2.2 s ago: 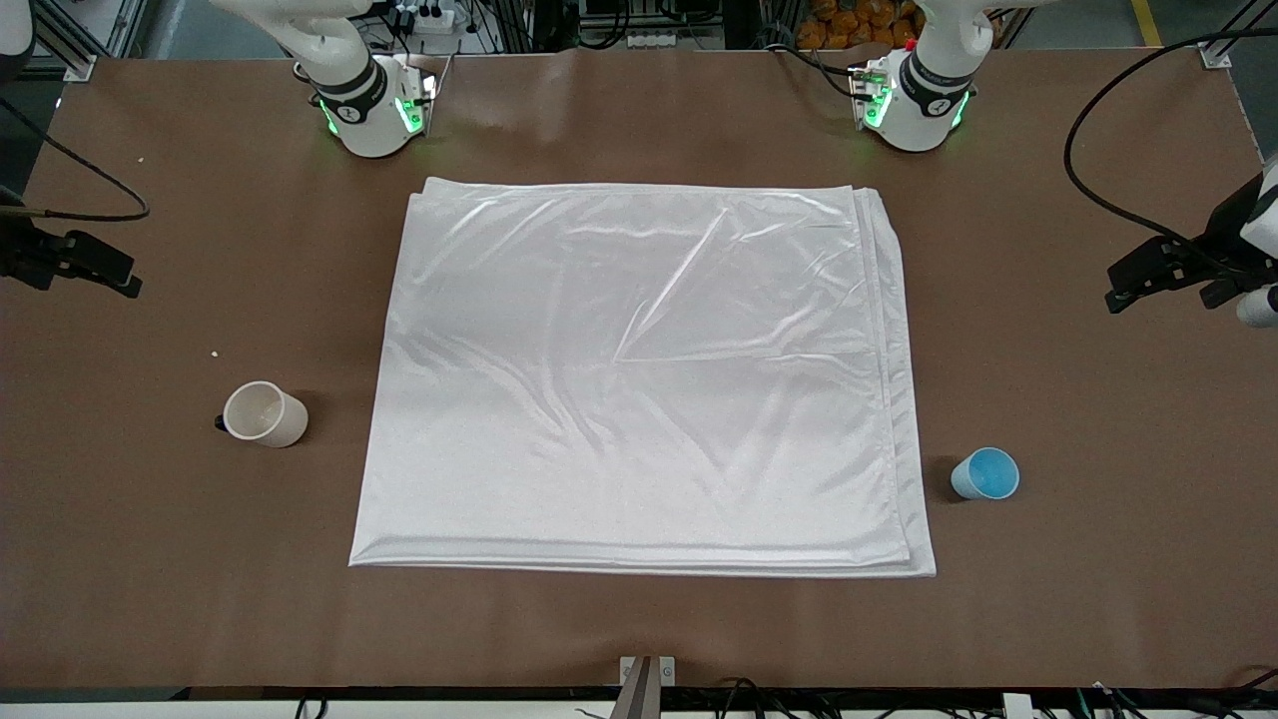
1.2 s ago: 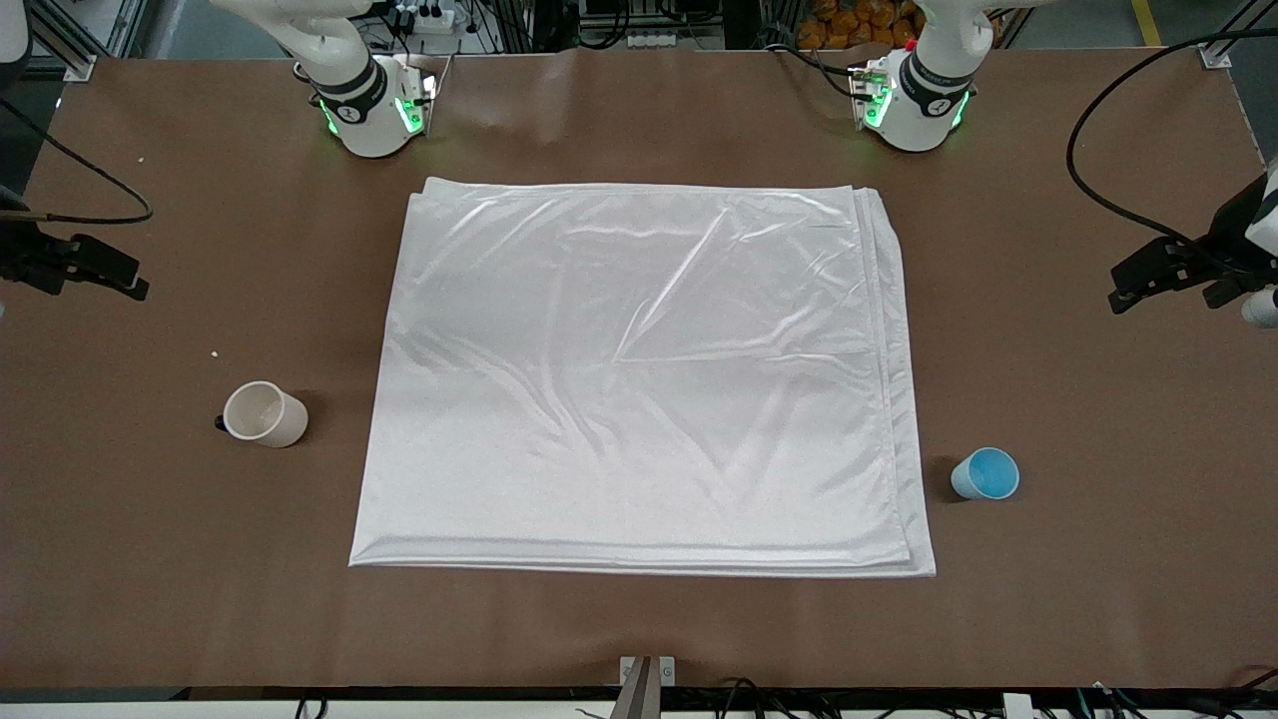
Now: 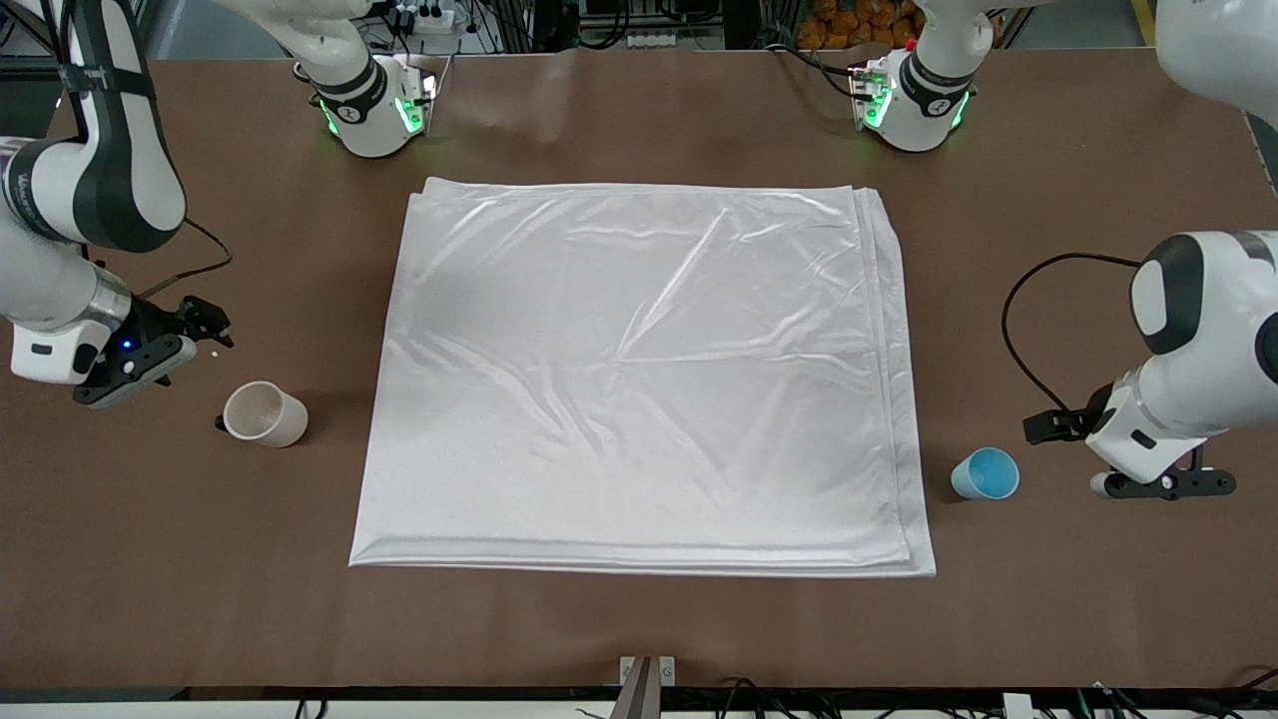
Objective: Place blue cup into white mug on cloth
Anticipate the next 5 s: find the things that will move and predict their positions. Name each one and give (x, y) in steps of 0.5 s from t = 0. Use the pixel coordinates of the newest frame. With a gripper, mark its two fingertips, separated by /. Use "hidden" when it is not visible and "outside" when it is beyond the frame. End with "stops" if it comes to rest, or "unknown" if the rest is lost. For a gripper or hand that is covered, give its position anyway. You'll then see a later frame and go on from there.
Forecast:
white mug: (264, 413) (264, 413) (264, 413) (264, 413) (264, 413) (264, 413) (265, 413) (268, 411) (278, 411) (338, 404) (451, 385)
blue cup: (984, 473) (984, 473) (984, 473) (984, 473) (985, 475) (986, 480) (988, 480) (990, 477) (1005, 466) (997, 452) (968, 439)
robot's left gripper: (1034, 438)/(1103, 435) (1010, 463)/(1073, 460) (993, 469)/(1052, 466) (986, 468)/(1037, 465) (996, 468)/(1006, 467) (1003, 478)/(1006, 477) (1008, 485)/(1012, 485) (1012, 480)/(1016, 480) (1031, 468)/(1035, 468) (1024, 458)/(1028, 458) (988, 440)/(992, 440)
robot's right gripper: (168, 378)/(226, 343) (178, 414)/(216, 364) (193, 450)/(207, 394) (204, 476)/(199, 423) (197, 465)/(193, 414) (217, 455)/(211, 406) (228, 446)/(222, 401) (236, 431)/(235, 421) (236, 435)/(235, 424) (301, 421)/(301, 409) (418, 401)/(418, 390)

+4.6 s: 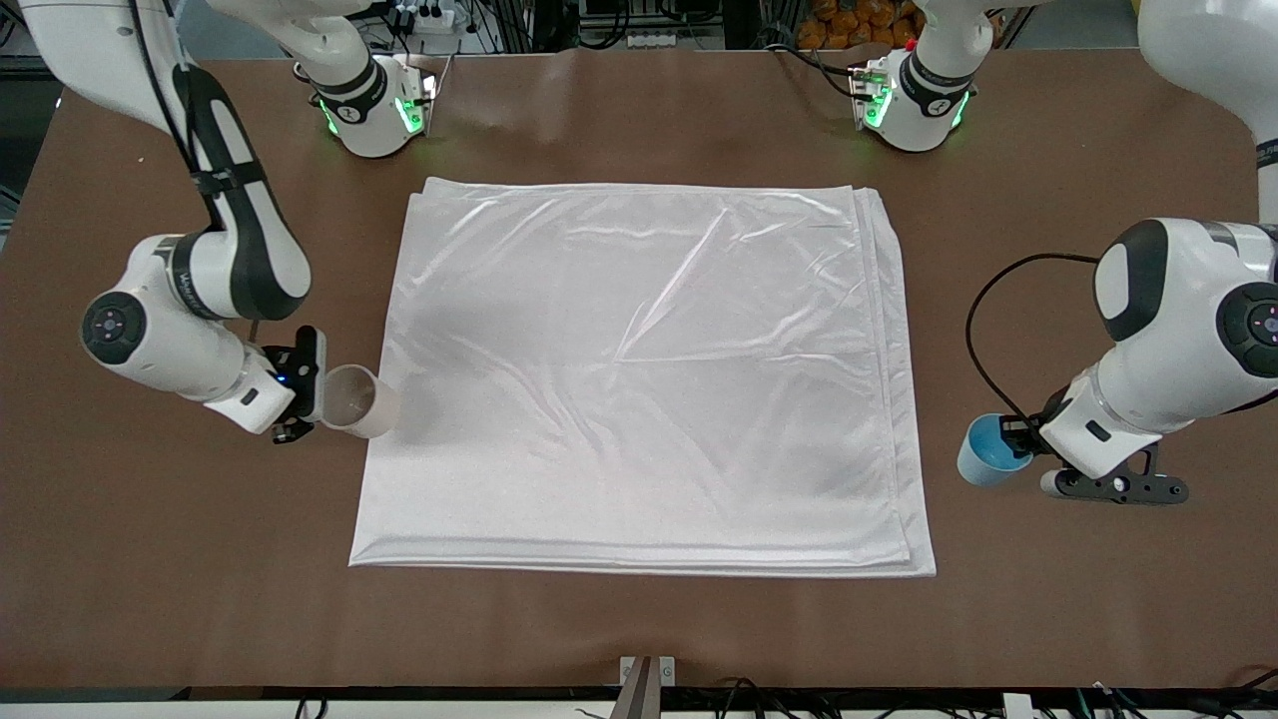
white mug: (357, 401) (474, 381) (556, 366) (606, 360) stops
blue cup: (992, 449) (962, 436) (942, 427) (929, 424) (891, 411) (847, 395) (765, 362) (672, 326) (607, 314) (610, 342) (614, 353)
robot's left gripper: (1017, 452)/(1021, 452) (982, 438)/(986, 439) (966, 430)/(970, 431) (952, 427)/(955, 428) (917, 418)/(921, 419) (870, 398)/(874, 399) (793, 359)/(797, 359) (697, 313)/(700, 313) (628, 310)/(631, 311) (632, 341)/(635, 341) (635, 343)/(638, 343)
robot's right gripper: (322, 417)/(322, 406) (438, 396)/(439, 385) (517, 375)/(517, 365) (570, 369)/(570, 359) (576, 373)/(577, 361) (572, 397)/(575, 349) (502, 382)/(512, 325) (356, 328)/(390, 265) (198, 277)/(263, 225) (146, 249)/(226, 228) (85, 279)/(168, 266)

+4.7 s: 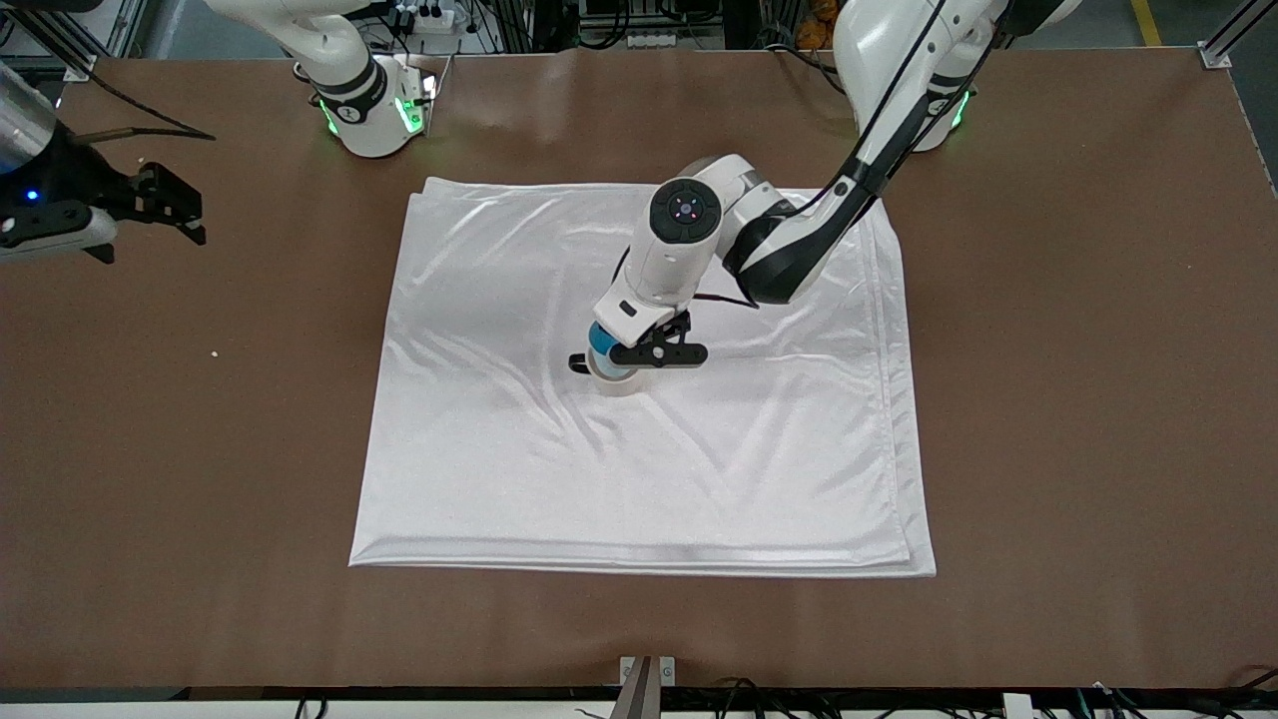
robot's left gripper: (633, 342)/(636, 342) (634, 343)/(639, 343) (607, 350)/(653, 350) (692, 370)/(762, 365) (844, 397)/(921, 390) (942, 407)/(1019, 393) (999, 405)/(1075, 391) (1063, 388)/(1145, 379) (1086, 373)/(1173, 374) (1091, 366)/(1179, 368) (1101, 342)/(1190, 342)
robot's right gripper: (116, 255)/(199, 238) (87, 289)/(168, 280) (72, 291)/(149, 286) (84, 293)/(157, 294) (81, 297)/(155, 305) (76, 298)/(150, 306) (74, 286)/(149, 295) (70, 283)/(144, 292) stops

